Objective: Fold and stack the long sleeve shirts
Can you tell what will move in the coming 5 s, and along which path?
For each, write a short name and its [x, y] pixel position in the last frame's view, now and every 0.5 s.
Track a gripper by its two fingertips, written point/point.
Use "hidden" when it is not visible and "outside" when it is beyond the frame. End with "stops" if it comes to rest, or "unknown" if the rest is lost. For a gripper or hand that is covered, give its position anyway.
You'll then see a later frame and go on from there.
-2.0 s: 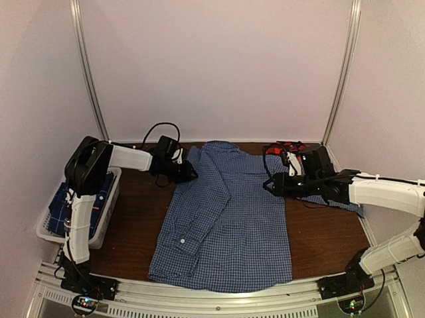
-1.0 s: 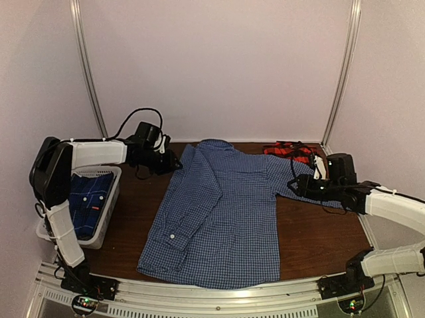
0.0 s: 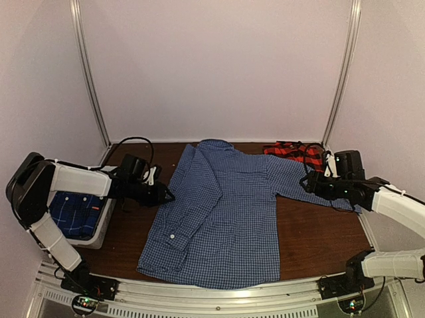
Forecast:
robot's left gripper: [167, 201]/[174, 199] [163, 209]/[170, 207] [158, 230]/[165, 227] [148, 244]/[156, 240] [145, 252]/[154, 249] [143, 265]/[152, 262] [147, 237]/[158, 235] [181, 190]/[190, 189] [197, 178]/[205, 176] [186, 180]/[193, 178] [181, 182]/[188, 179]
robot's right gripper: [300, 182]/[312, 187] [297, 181]/[308, 187] [290, 184]/[302, 190] [284, 186]/[295, 192] [282, 186]/[293, 192] [283, 186]/[294, 192] [309, 183]/[321, 191] [340, 188]/[350, 198] [339, 194]/[351, 203] [333, 191]/[346, 197] [331, 191]/[332, 192]

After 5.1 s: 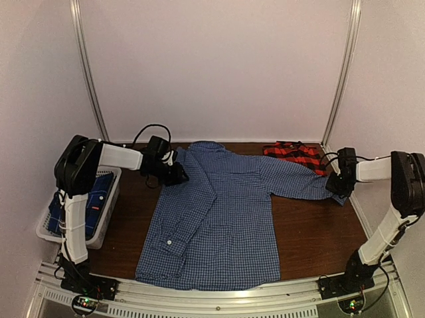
blue checked long sleeve shirt: [223, 216] [217, 217] [213, 220] stops
robot's left gripper: [181, 182]/[188, 179] [181, 163]/[188, 160] [179, 179]/[186, 175] [188, 184]/[195, 181] [192, 186]/[199, 183] [192, 190]/[199, 185] [211, 203]/[220, 196] [213, 207]/[223, 200] [218, 206]/[227, 200] [225, 198]/[225, 198] [224, 164]/[224, 164]
robot's right gripper: [334, 188]/[334, 189] [291, 157]/[291, 157] [231, 195]/[247, 193] [242, 190]/[252, 190] [244, 200]/[255, 203] [246, 199]/[249, 200] [228, 201]/[229, 201] [224, 208]/[225, 208] [224, 211]/[226, 211] [225, 207]/[236, 206] [256, 199]/[269, 200]

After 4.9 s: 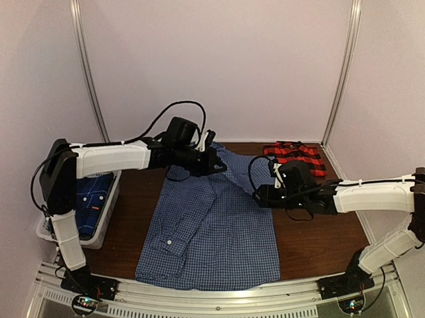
blue checked long sleeve shirt: [212, 220] [212, 219] [211, 219] [210, 219] [209, 219] [206, 217] [202, 214] [198, 212] [193, 210] stops
robot's left gripper: [225, 169]/[226, 169] [203, 141]/[204, 141] [195, 137]/[195, 137] [195, 138]/[195, 138] [193, 138]/[194, 137] [186, 125]/[186, 125] [162, 115]/[162, 115] [158, 113]/[158, 113] [159, 95]/[159, 95] [161, 99]/[161, 99] [160, 95]/[160, 95]
robot's right gripper: [252, 196]/[265, 197] [271, 224]/[283, 225] [273, 255]/[283, 255] [276, 275]/[283, 275] [276, 277]/[279, 277] [270, 262]/[271, 262] [229, 261]/[229, 261] [212, 270]/[212, 270] [211, 271]/[211, 271] [202, 268]/[202, 268] [194, 268]/[194, 268]

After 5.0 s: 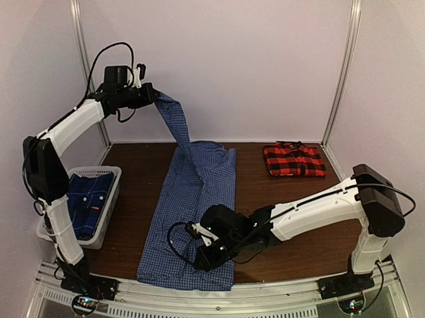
blue checked long sleeve shirt: [192, 210] [192, 211] [192, 212] [193, 216] [193, 220] stops
robot's left gripper: [160, 95]/[160, 95] [160, 98]/[160, 98] [163, 99]/[163, 99] [175, 117]/[175, 117] [196, 156]/[196, 156] [205, 186]/[205, 186] [207, 214]/[208, 214] [210, 231]/[210, 232] [206, 238]/[210, 239] [205, 194]/[212, 195] [202, 162]/[211, 163]
robot's right gripper: [194, 268]/[194, 268] [194, 270]/[194, 270] [186, 269]/[193, 267] [209, 199]/[222, 200] [241, 179]/[253, 182] [242, 182]/[254, 186] [243, 189]/[255, 193] [243, 191]/[255, 195] [243, 193]/[254, 196] [243, 193]/[255, 196] [250, 189]/[262, 193]

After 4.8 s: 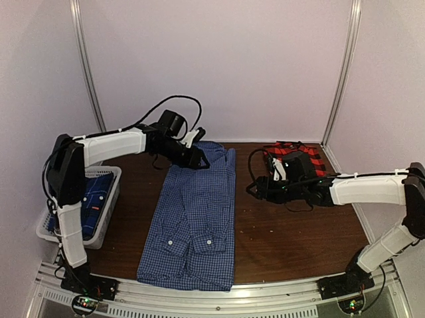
robot's left gripper: [201, 166]/[209, 167] [203, 162]/[212, 163] [203, 168]/[211, 168] [209, 168]/[210, 168] [204, 166]/[204, 166] [202, 159]/[207, 159] [200, 159]/[204, 159] [202, 167]/[205, 167] [198, 164]/[201, 163] [192, 156]/[195, 155] [190, 159]/[193, 157]
robot's right gripper: [247, 190]/[259, 193] [253, 189]/[265, 193] [256, 194]/[268, 198] [256, 195]/[268, 199] [256, 197]/[268, 200] [256, 198]/[268, 202] [251, 196]/[264, 200] [238, 183]/[250, 187] [222, 174]/[231, 177] [207, 159]/[210, 161] [211, 157]/[212, 158]

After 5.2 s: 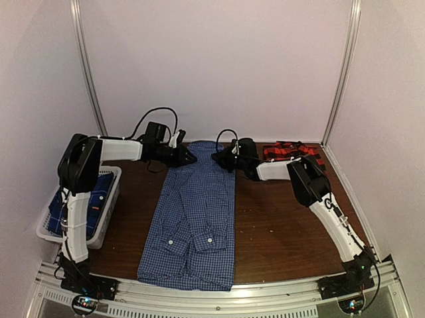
blue checked long sleeve shirt: [193, 221] [193, 221] [193, 221] [193, 221] [193, 221] [195, 220] [199, 217] [204, 214] stops
robot's left gripper: [194, 162]/[197, 161] [197, 177]/[200, 176] [194, 169]/[197, 167] [170, 178]/[175, 177] [157, 191]/[165, 189] [159, 196]/[165, 195] [166, 194]/[167, 194] [172, 191]/[175, 190] [162, 199]/[171, 196] [161, 228]/[169, 226] [166, 236]/[173, 233]
robot's right gripper: [213, 155]/[214, 157] [214, 151]/[215, 155] [223, 140]/[228, 146] [231, 185]/[238, 189] [234, 194]/[241, 197] [232, 200]/[237, 202] [233, 197]/[234, 197] [239, 190]/[242, 191] [244, 200]/[254, 202] [250, 225]/[260, 227] [241, 233]/[250, 236]

